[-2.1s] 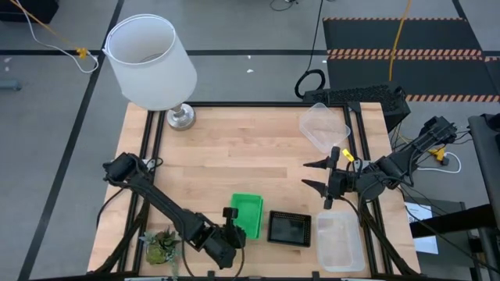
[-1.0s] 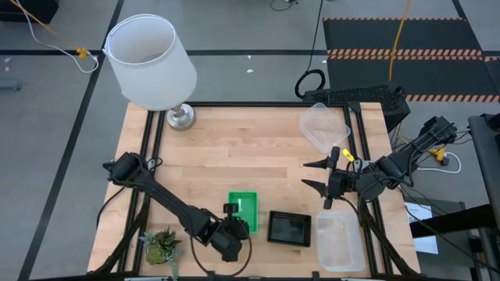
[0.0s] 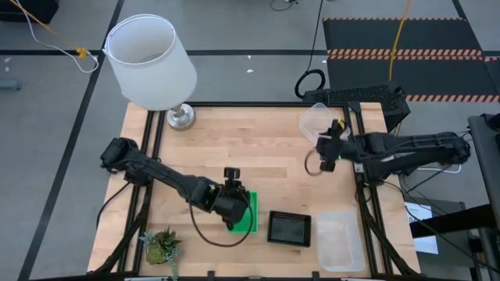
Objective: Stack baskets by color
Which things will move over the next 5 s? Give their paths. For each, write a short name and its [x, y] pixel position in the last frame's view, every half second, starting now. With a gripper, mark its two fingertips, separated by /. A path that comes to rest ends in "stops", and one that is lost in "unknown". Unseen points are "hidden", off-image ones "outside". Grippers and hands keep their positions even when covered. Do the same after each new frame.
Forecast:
clear plastic basket: [324, 128] [324, 128] [324, 128] [324, 128] [324, 128] [322, 133] [320, 137] [323, 163] [328, 199] [339, 227] [346, 241]
robot's left gripper: [245, 188]/[245, 196] [246, 179]/[246, 186] [248, 179]/[247, 187] [250, 183]/[250, 191] [253, 185]/[252, 193] [253, 185]/[252, 193] [254, 189]/[253, 196] [256, 194]/[255, 202] stops
robot's right gripper: [315, 148]/[318, 136] [300, 122]/[302, 111] [302, 112]/[301, 102] [305, 115]/[304, 108] [304, 118]/[303, 112] [306, 119]/[306, 118] [315, 109]/[315, 109] [322, 127]/[322, 127] [327, 167]/[327, 167] [337, 199]/[337, 199] [338, 210]/[338, 210]

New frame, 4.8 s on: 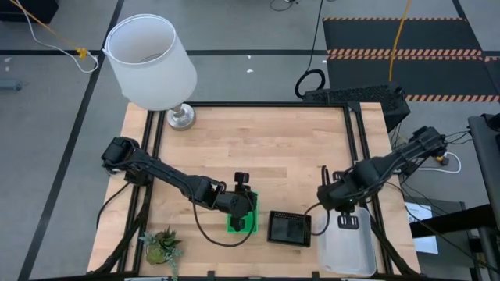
robot's right gripper: [338, 209]/[338, 209] [337, 210]/[337, 210] [336, 210]/[336, 210] [336, 208]/[336, 207] [335, 211]/[335, 205] [332, 192]/[332, 185] [328, 198]/[327, 191] [326, 204]/[325, 199] [316, 203]/[316, 201] [301, 224]/[300, 223] [300, 220]/[300, 219]

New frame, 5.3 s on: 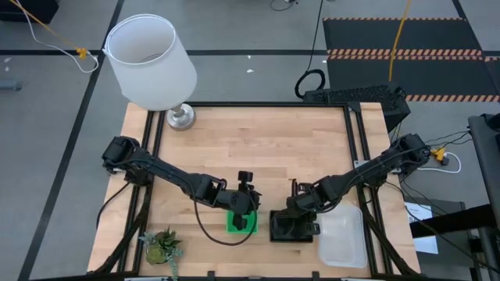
robot's left gripper: [261, 195]/[260, 203] [255, 190]/[255, 198] [223, 162]/[224, 171] [207, 159]/[209, 167] [209, 166]/[209, 166] [209, 170]/[209, 171] [209, 169]/[209, 170] [209, 168]/[209, 169] [209, 168]/[209, 169] [207, 166]/[207, 167] [201, 166]/[201, 166]
robot's right gripper: [300, 217]/[300, 215] [298, 211]/[297, 210] [296, 182]/[296, 180] [301, 179]/[300, 177] [304, 180]/[304, 178] [307, 178]/[307, 177] [311, 174]/[311, 173] [314, 174]/[314, 174] [313, 166]/[313, 166] stops

